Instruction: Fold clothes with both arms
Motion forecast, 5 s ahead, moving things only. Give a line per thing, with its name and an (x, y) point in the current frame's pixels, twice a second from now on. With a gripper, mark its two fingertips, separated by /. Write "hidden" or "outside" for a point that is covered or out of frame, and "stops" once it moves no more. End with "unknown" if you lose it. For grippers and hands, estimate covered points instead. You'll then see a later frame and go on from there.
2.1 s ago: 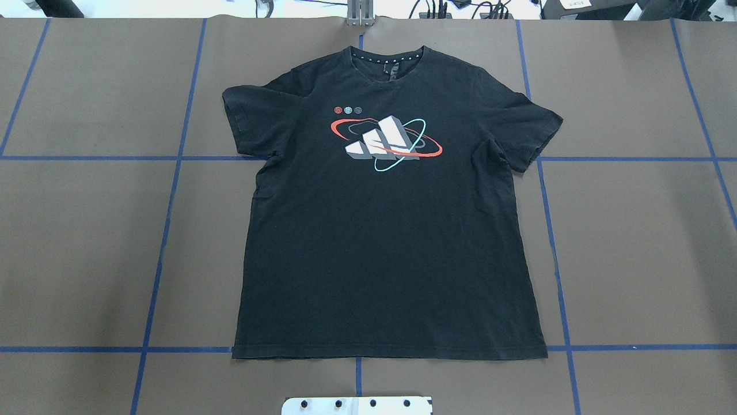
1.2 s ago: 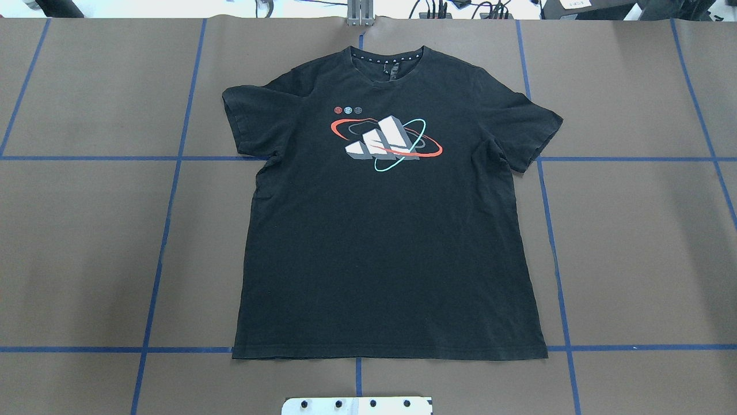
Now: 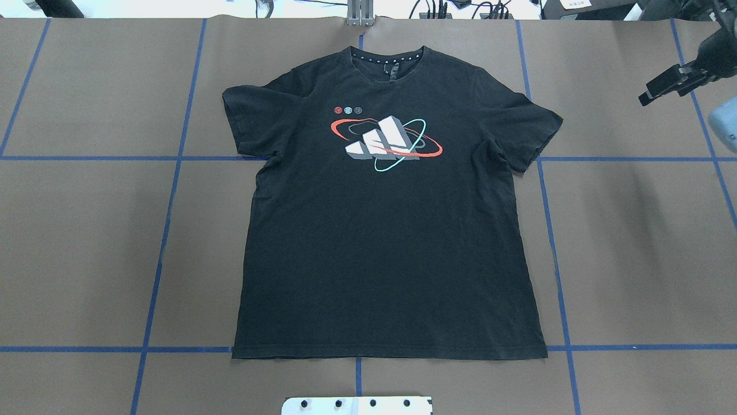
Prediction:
robot's left gripper: outside (13, 56)/(48, 64) (76, 61)/(111, 63) (90, 63)/(124, 65) stops
robot's right gripper: (649, 101)/(684, 92) (602, 92)/(638, 84) (563, 100)/(597, 91) (549, 118)/(580, 108) (547, 122)/(570, 115) (552, 122)/(561, 119) (549, 116)/(549, 116) (522, 99)/(523, 99) (461, 98)/(461, 98) (417, 101)/(417, 101) (414, 101)/(420, 101)

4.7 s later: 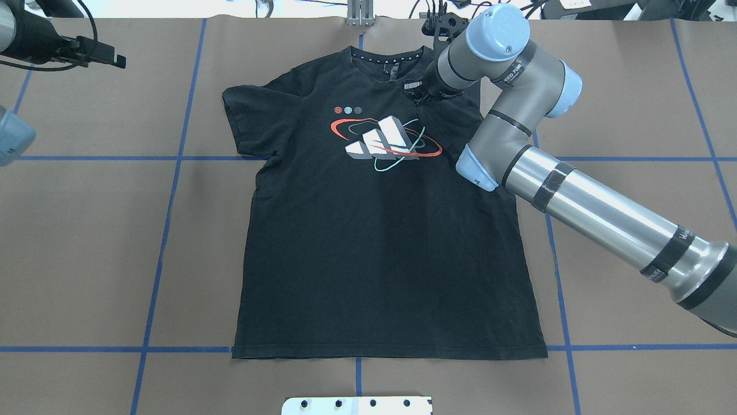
robot's left gripper: (89, 63)/(124, 64) (100, 55)/(136, 57) (149, 58)/(184, 57) (202, 76)/(234, 74) (213, 82)/(237, 81) (215, 85)/(234, 85) (220, 90)/(237, 90) (223, 92)/(237, 92) (225, 92)/(236, 92) (226, 91)/(235, 91) (232, 90)/(232, 90)
robot's right gripper: (417, 102)/(417, 102) (407, 97)/(426, 98) (412, 80)/(449, 88) (415, 76)/(452, 86) (415, 75)/(453, 86) (416, 74)/(453, 86) (417, 74)/(454, 86) stops

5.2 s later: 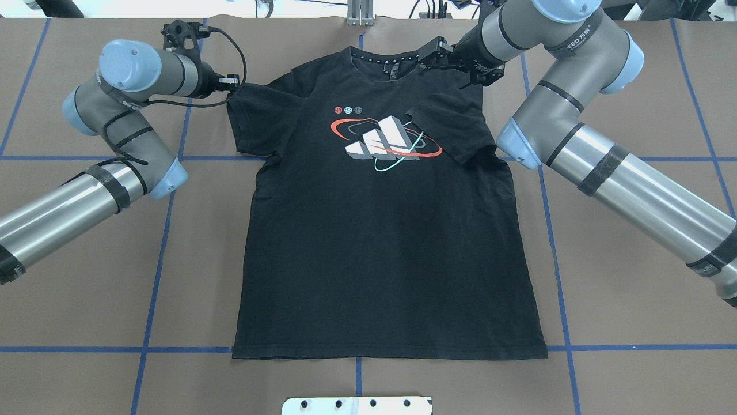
robot's left gripper: (235, 86)/(235, 86) (256, 72)/(256, 72) (315, 85)/(315, 85) (347, 91)/(348, 91) (354, 87)/(354, 86) (353, 87)/(364, 77) (333, 91)/(360, 65) (288, 107)/(318, 82) (246, 136)/(286, 114) (225, 169)/(266, 151) (244, 205)/(285, 187)
robot's right gripper: (421, 72)/(458, 84) (422, 72)/(459, 84) (422, 72)/(460, 84) (426, 67)/(463, 80) (429, 67)/(466, 79) (431, 69)/(468, 82) (425, 68)/(462, 82) (433, 80)/(470, 94) (476, 100)/(512, 114) (505, 130)/(540, 144) (518, 196)/(554, 211)

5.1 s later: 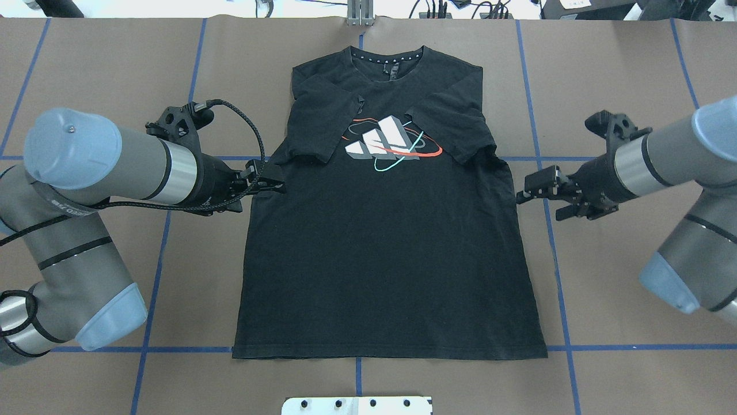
robot's left gripper: (246, 208)/(287, 191) (251, 220)/(291, 202) (254, 220)/(295, 203) (253, 220)/(294, 203) (253, 220)/(294, 203) (254, 220)/(295, 203) (254, 220)/(295, 203) (254, 219)/(295, 202) (254, 220)/(294, 203) (250, 226)/(290, 210) (240, 282)/(282, 269)
robot's right gripper: (519, 214)/(556, 228) (501, 293)/(540, 303) (515, 330)/(556, 339) (515, 337)/(554, 344) (518, 342)/(552, 348) (520, 343)/(553, 349) (523, 345)/(551, 350) (524, 345)/(544, 349) (531, 347)/(532, 347) (522, 345)/(523, 345) (515, 333)/(516, 333)

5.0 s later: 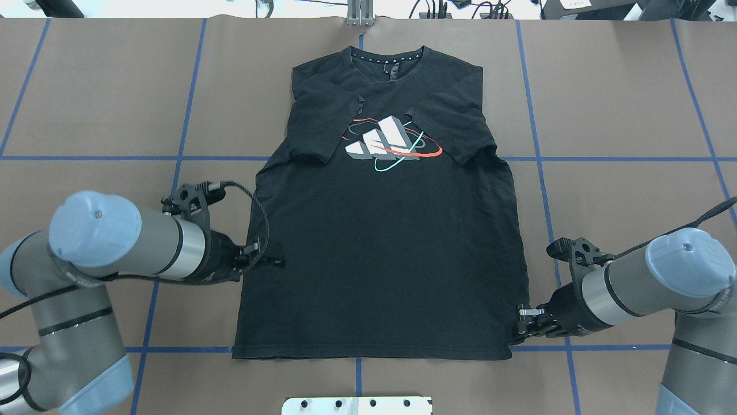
robot's left gripper: (242, 277)/(283, 264) (238, 341)/(281, 328) (229, 359)/(272, 345) (229, 361)/(272, 348) (229, 362)/(272, 349) (236, 360)/(269, 350) (243, 357)/(266, 350) (244, 353)/(266, 346) (246, 351)/(263, 346) (255, 338)/(257, 337) (261, 339)/(262, 338)
robot's right gripper: (515, 334)/(516, 334) (510, 328)/(511, 328) (507, 327)/(509, 328) (507, 327)/(508, 327) (507, 326)/(509, 327) (511, 323)/(512, 323) (513, 320)/(514, 320) (514, 320)/(515, 320) (514, 319)/(515, 320) (516, 315)/(517, 316) (531, 320)/(532, 320)

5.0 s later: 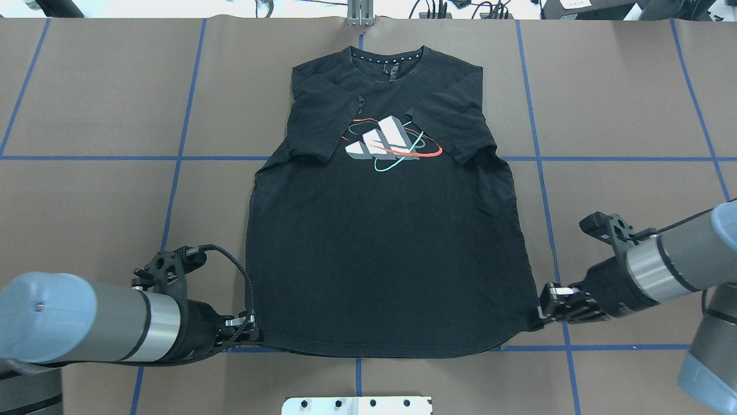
black printed t-shirt: (387, 211) (394, 226) (399, 259) (397, 248) (394, 224) (392, 201) (394, 184) (392, 172) (390, 168) (388, 169) (385, 165)
robot's left gripper: (261, 337)/(263, 336) (253, 368)/(254, 368) (238, 395)/(240, 394) (250, 364)/(252, 364) (251, 279)/(253, 279) (241, 201)/(242, 201) (239, 156)/(240, 156) (246, 128)/(247, 128) (251, 123)/(252, 122) (259, 114)/(260, 114) (248, 106)/(248, 106)
robot's right gripper: (527, 317)/(528, 317) (575, 363)/(576, 363) (597, 390)/(598, 390) (559, 322)/(559, 322) (544, 230)/(545, 230) (565, 171)/(566, 172) (563, 128)/(564, 128) (545, 93)/(545, 94) (521, 92)/(521, 92) (509, 91)/(509, 92) (513, 86)/(514, 87)

